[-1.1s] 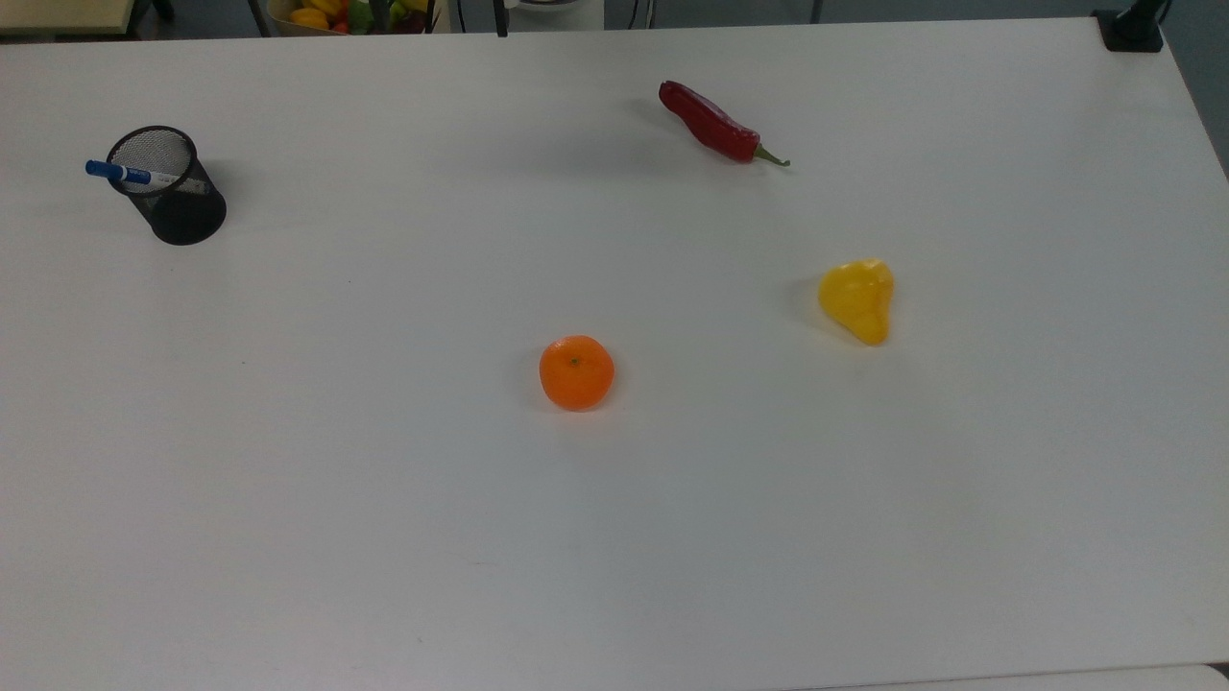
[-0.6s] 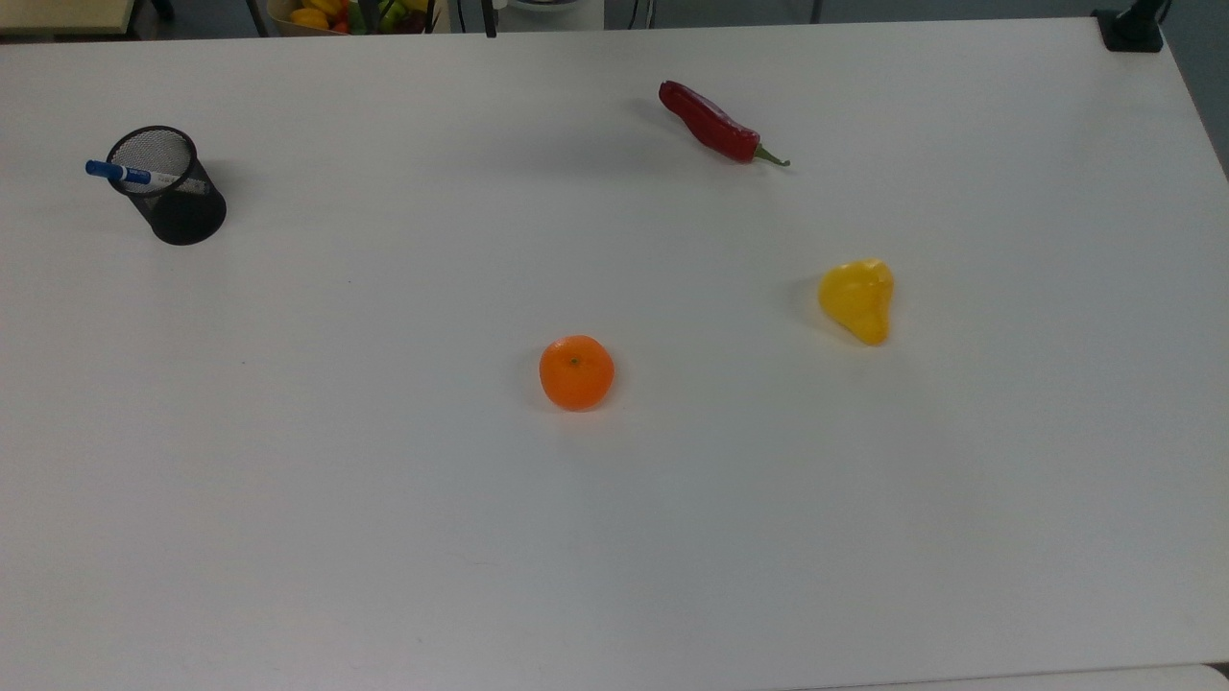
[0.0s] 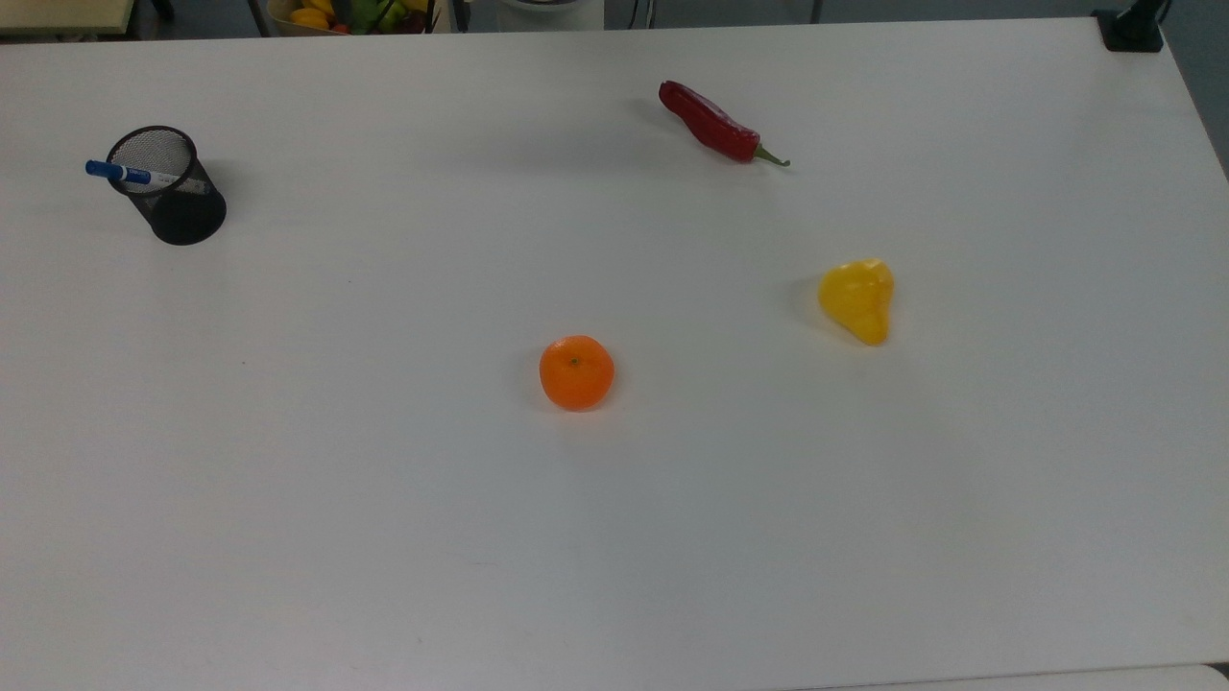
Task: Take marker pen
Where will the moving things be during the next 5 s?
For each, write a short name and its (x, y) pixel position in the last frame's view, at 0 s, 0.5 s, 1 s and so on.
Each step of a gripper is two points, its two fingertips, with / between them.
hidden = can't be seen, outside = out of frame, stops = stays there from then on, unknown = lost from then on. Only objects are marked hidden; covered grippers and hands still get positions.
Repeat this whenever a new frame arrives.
blue and white marker pen: (146, 177) (146, 177) (146, 177) (146, 177) (146, 177) (146, 177) (146, 177) (142, 174) (112, 149) (87, 96) (191, 78)
gripper: (349, 21)/(456, 25) (297, 2)/(406, 5) (226, 41)/(331, 54) (70, 83)/(162, 116) (42, 137)/(116, 172) (56, 143)/(111, 172) (74, 164)/(120, 187) (98, 181)/(113, 189) (83, 171)/(98, 179) (5, 70)/(23, 79) (129, 68)/(150, 74)

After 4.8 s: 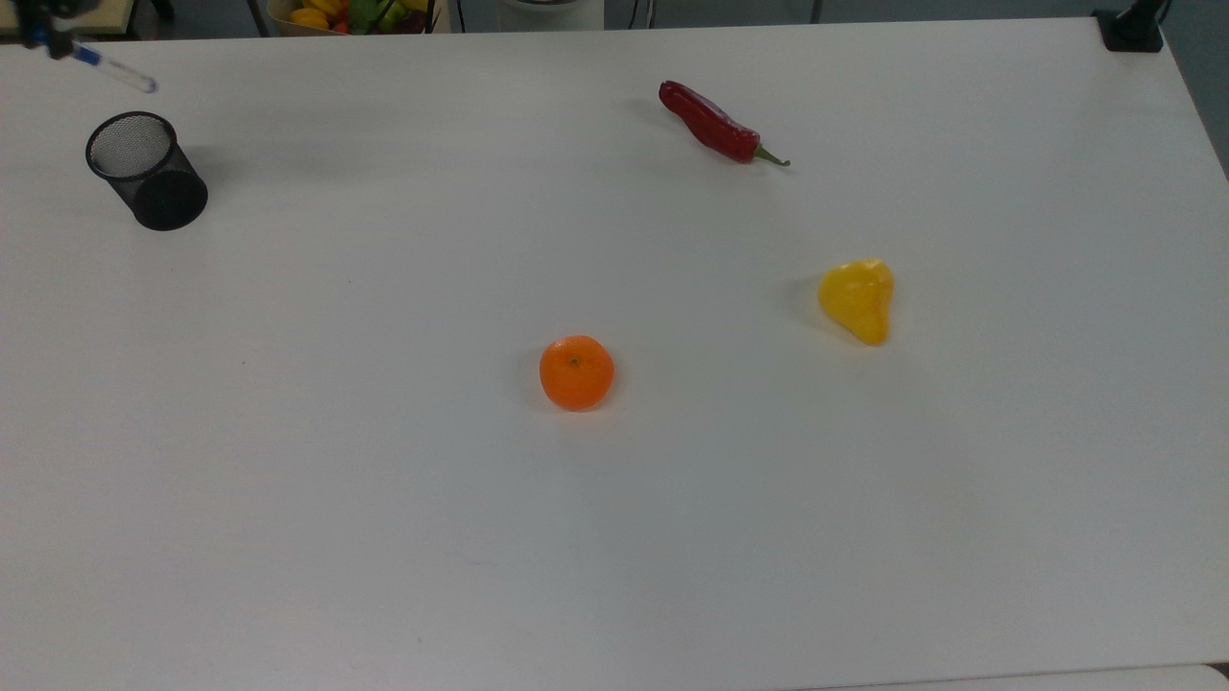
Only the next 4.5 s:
blue and white marker pen: (98, 61) (324, 103) (506, 152) (545, 199) (564, 231) (566, 267) stops
gripper: (43, 50)/(62, 58) (286, 103)/(308, 107) (493, 176)/(514, 176) (552, 241)/(571, 240) (560, 268)/(578, 267) (545, 274)/(594, 270) (524, 261)/(611, 255) (490, 122)/(586, 124) (396, 2)/(497, 15) (393, 47)/(497, 45)

